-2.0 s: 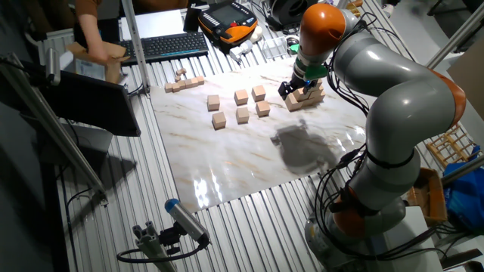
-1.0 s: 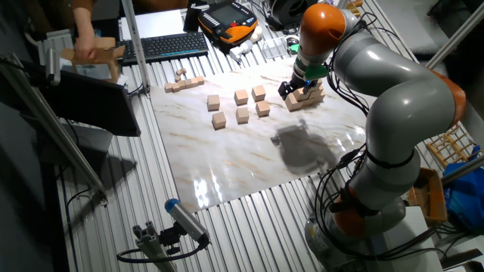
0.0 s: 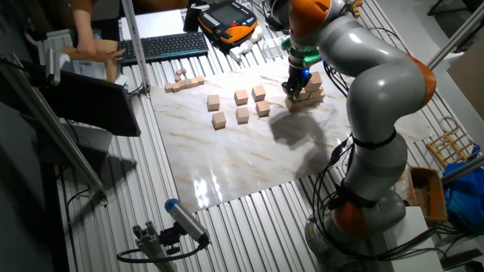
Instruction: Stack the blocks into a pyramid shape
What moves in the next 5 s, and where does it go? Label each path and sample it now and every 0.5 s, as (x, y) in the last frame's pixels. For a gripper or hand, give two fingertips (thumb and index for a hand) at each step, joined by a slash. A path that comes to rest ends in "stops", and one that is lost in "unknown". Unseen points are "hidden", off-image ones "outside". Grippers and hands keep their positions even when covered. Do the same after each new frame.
hand: (98, 50)/(93, 55) (106, 63)/(100, 69) (106, 68)/(100, 74) (117, 66)/(112, 71) (145, 58)/(141, 64) (145, 51)/(142, 57) (105, 44)/(101, 50) (89, 45)/(82, 51) (93, 51)/(85, 58) (98, 56)/(92, 64) (104, 61)/(98, 69)

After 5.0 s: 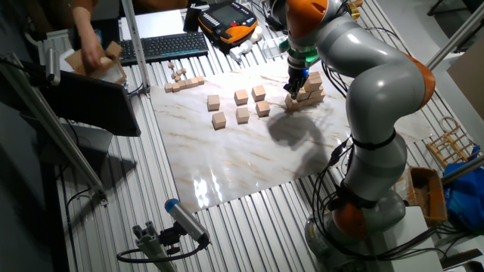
cardboard box: (97, 66) (98, 68) (100, 70) (102, 71) (106, 73) stops
hand: (104, 61)/(98, 69) (97, 63)/(90, 70) (91, 65)/(82, 71) (105, 57)/(98, 66) (130, 50)/(125, 58) (154, 47)/(152, 53) (137, 19)/(135, 27) (125, 18)/(123, 26) stops

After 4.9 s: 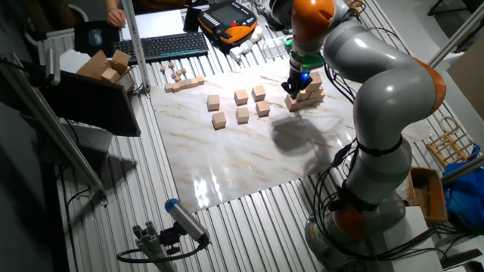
gripper: (292, 98)/(292, 98) (292, 98)/(292, 98) (285, 101)/(285, 101) (278, 106)/(278, 106) (278, 107)/(278, 107) (278, 107)/(278, 107) (267, 102)/(267, 102) (253, 108)/(253, 108) (241, 111)/(241, 111) (237, 112)/(237, 112) (226, 114)/(226, 114)

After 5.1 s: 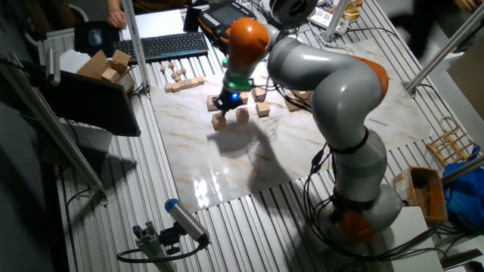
wooden cube: (219, 120) (219, 120) (219, 120) (219, 120) (219, 120) (223, 119) (223, 119) (227, 119) (232, 118) (236, 117) (240, 116)
gripper: (224, 114)/(224, 114) (210, 117)/(210, 117) (209, 119)/(209, 119) (208, 122)/(208, 122) (211, 122)/(211, 122) (216, 119)/(216, 119) (214, 117)/(214, 117) (219, 118)/(219, 118) (225, 120)/(225, 120) (230, 119)/(230, 119) (235, 118)/(235, 118)

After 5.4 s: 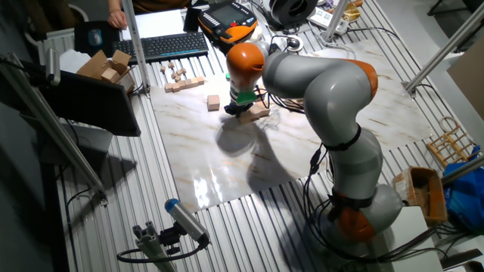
wooden cube: (213, 103) (213, 103) (213, 103) (213, 103) (213, 103) (213, 103) (213, 103) (213, 103) (214, 103) (216, 102) (226, 101)
gripper: (237, 116)/(237, 116) (238, 115)/(238, 115) (233, 112)/(233, 112) (222, 108)/(222, 108) (214, 107)/(216, 107) (209, 103)/(219, 102) (206, 102)/(221, 100) (206, 103)/(221, 100) (206, 103)/(221, 101) (210, 102)/(220, 100) (219, 102)/(229, 100)

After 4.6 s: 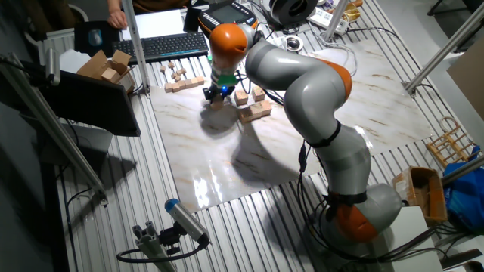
wooden cube: (217, 101) (228, 100) (242, 103) (246, 104) (250, 106) stops
gripper: (211, 101)/(221, 100) (222, 102)/(232, 100) (236, 103)/(246, 100) (245, 105)/(255, 102) (246, 107)/(255, 104) (246, 107)/(255, 105) (246, 107)/(255, 105) (246, 108)/(256, 105) (246, 107)/(256, 105) (244, 107)/(257, 104) (241, 103)/(256, 100)

